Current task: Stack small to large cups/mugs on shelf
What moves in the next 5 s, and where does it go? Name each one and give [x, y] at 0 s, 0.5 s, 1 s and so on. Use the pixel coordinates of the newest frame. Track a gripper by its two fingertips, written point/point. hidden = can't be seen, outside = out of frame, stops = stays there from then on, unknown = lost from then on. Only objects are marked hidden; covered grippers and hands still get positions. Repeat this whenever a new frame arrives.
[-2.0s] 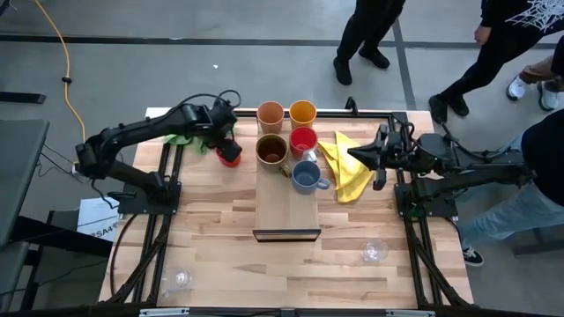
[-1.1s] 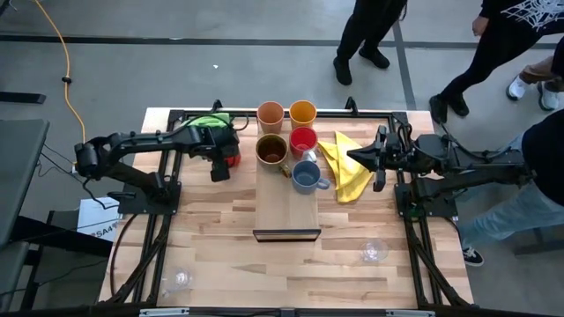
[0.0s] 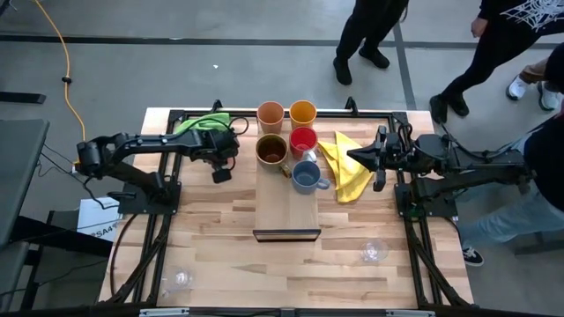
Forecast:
red mug: [225, 156] [209, 132] [215, 115] [246, 156] [252, 169] [249, 171] hidden hidden hidden [250, 186] [264, 188]
robot's left gripper: [224, 158]/[224, 159] [216, 143]/[216, 143] [213, 119]/[213, 119] [253, 171]/[253, 171] [248, 179]/[248, 179] [247, 183]/[247, 183] [242, 192]/[242, 192] [260, 205]/[260, 205] [262, 200]/[262, 200] [270, 195]/[270, 195] [277, 196]/[278, 196]
robot's right gripper: [347, 153]/[347, 153] [347, 153]/[347, 153] [347, 152]/[347, 152] [347, 153]/[347, 153] [339, 176]/[339, 176] [340, 176]/[340, 176] [338, 159]/[338, 159] stops

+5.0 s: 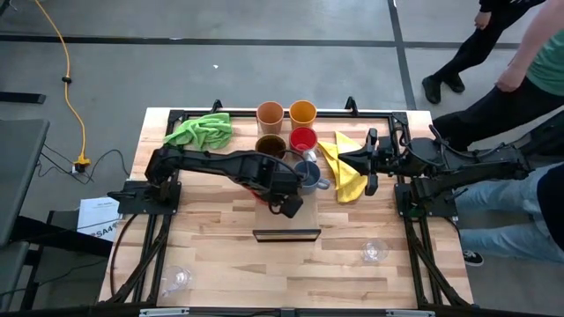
robot's left gripper: [277, 196]/[278, 196] [277, 193]/[282, 197] [274, 190]/[283, 197] [269, 181]/[278, 188] [260, 142]/[265, 153] [237, 141]/[238, 154] [224, 151]/[223, 162] [225, 152]/[224, 162] [224, 157]/[224, 157] stops
robot's right gripper: [338, 156]/[338, 156] [338, 156]/[338, 156] [338, 156]/[338, 156] [338, 156]/[338, 156] [338, 156]/[338, 156] [338, 155]/[338, 155] [338, 154]/[338, 154] [338, 154]/[338, 154] [338, 154]/[338, 154] [341, 162]/[341, 162] [379, 225]/[382, 218]

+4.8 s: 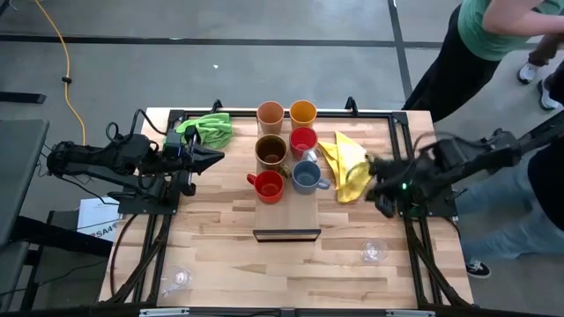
clear plastic cup: [375, 252] [375, 252] [375, 252] [375, 251] [368, 216] [345, 180] [330, 175] [326, 183] [321, 192] [312, 204] [307, 207]
robot's left gripper: [224, 155]/[224, 155] [224, 154]/[224, 154] [224, 153]/[224, 153] [224, 153]/[224, 153] [224, 153]/[224, 153] [223, 158]/[223, 158] [237, 163]/[237, 163] [233, 155]/[233, 155] stops
robot's right gripper: [364, 199]/[364, 196] [384, 246]/[391, 240] [380, 248]/[388, 244] [379, 246]/[384, 244] [382, 215]/[382, 215] [350, 158]/[350, 158] [341, 154]/[341, 154] [340, 152]/[340, 152] [332, 181]/[332, 181] [322, 198]/[322, 198] [322, 199]/[322, 199]

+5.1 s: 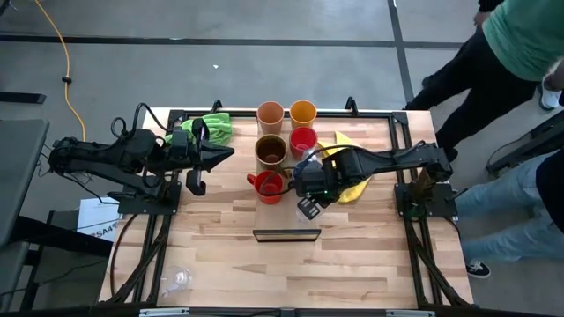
robot's right gripper: [321, 200]/[321, 200] [315, 202]/[319, 199] [317, 198]/[322, 193] [326, 186]/[330, 180] [338, 180]/[340, 176] [340, 144]/[342, 138] [335, 158]/[336, 152] stops

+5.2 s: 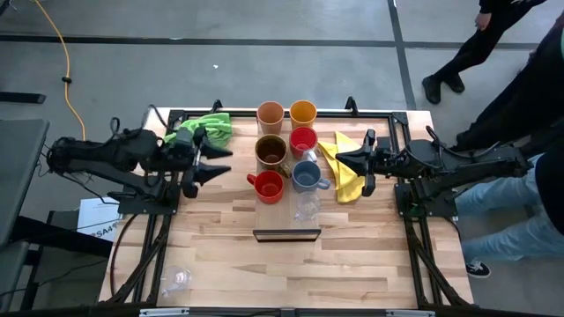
robot's left gripper: [233, 154]/[231, 167] [206, 221]/[202, 236] [179, 258]/[173, 274] [180, 259]/[175, 274] [180, 260]/[176, 276] [181, 260]/[178, 276] [179, 260]/[176, 275] [178, 259]/[175, 274] [180, 261]/[177, 275] [178, 263]/[176, 271] [178, 268]/[177, 268]

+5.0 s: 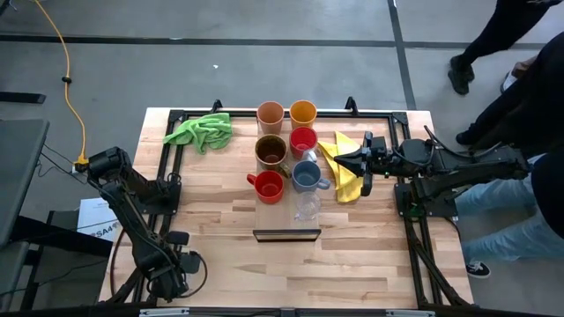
clear mug with handle: hidden hidden hidden [248, 177] [261, 180] [261, 184] [260, 183] [255, 190] [260, 210] [268, 218] [265, 219]
robot's left gripper: [178, 268]/[177, 268] [190, 250]/[190, 250] [213, 206]/[213, 206] [246, 157]/[246, 157] [264, 170]/[264, 170] [263, 171]/[263, 171] [262, 171]/[262, 171] [256, 173]/[256, 173] [248, 206]/[248, 206] [257, 214]/[257, 214] [251, 213]/[251, 213]

